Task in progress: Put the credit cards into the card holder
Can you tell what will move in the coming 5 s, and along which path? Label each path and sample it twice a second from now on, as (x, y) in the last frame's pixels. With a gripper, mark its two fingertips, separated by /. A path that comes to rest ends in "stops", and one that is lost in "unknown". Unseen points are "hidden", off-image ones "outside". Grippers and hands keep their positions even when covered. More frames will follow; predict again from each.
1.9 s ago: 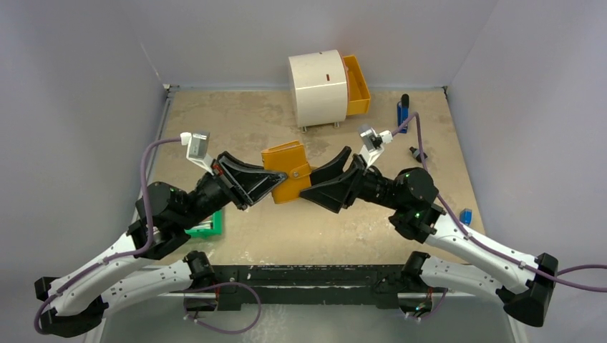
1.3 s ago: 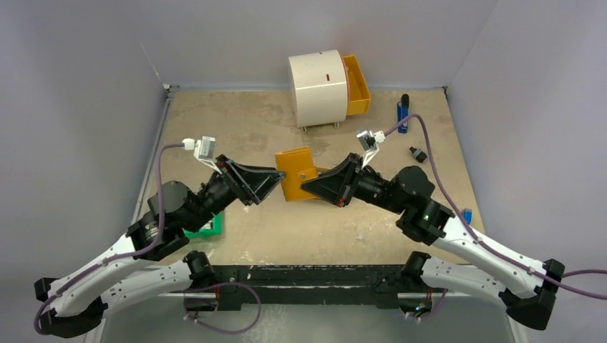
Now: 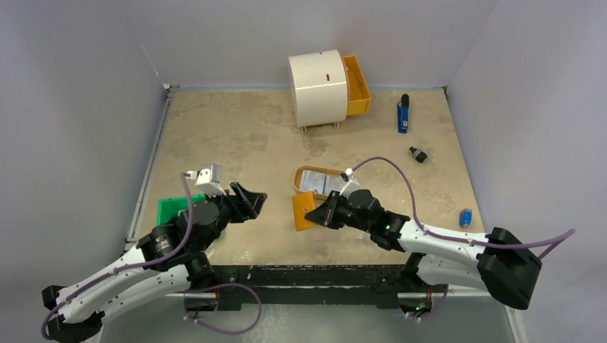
orange leather card holder: (304, 210) (319, 224) (319, 222) (320, 221) (320, 222) (322, 223) (321, 222) (319, 221) stops
robot's left gripper: (249, 196)/(266, 194) (258, 203)/(275, 202) (265, 205)/(280, 203) (266, 208)/(282, 206) (269, 208)/(284, 207) (269, 209)/(285, 207) (270, 209)/(285, 208) (269, 209)/(284, 207) (266, 209)/(281, 207) (264, 209)/(279, 207) (254, 207)/(274, 205)
robot's right gripper: (307, 216)/(308, 216) (319, 229)/(320, 229) (318, 225)/(319, 225) (319, 225)/(323, 228) (324, 225)/(331, 231) (328, 231)/(336, 236) (324, 229)/(331, 233) (320, 227)/(327, 231) (318, 226)/(326, 230) (318, 226)/(326, 229) (322, 217)/(335, 220)

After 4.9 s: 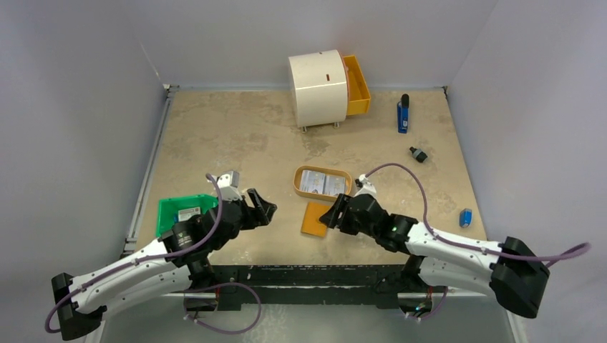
robot's left gripper: (256, 208)/(275, 206) (255, 206)/(274, 204) (256, 206)/(273, 204) (254, 207)/(272, 204) (226, 185)/(248, 172) (217, 144)/(251, 135) (204, 75)/(236, 60) (189, 88)/(220, 78) (159, 129)/(192, 114) (137, 64)/(170, 42) (172, 72)/(206, 57)
robot's right gripper: (321, 219)/(333, 222) (326, 217)/(337, 221) (320, 221)/(330, 224) (321, 219)/(334, 222) (350, 157)/(372, 160) (349, 126)/(379, 124) (380, 104)/(413, 100) (436, 100)/(476, 98) (400, 123)/(438, 123) (462, 47)/(504, 43) (421, 61)/(462, 67)

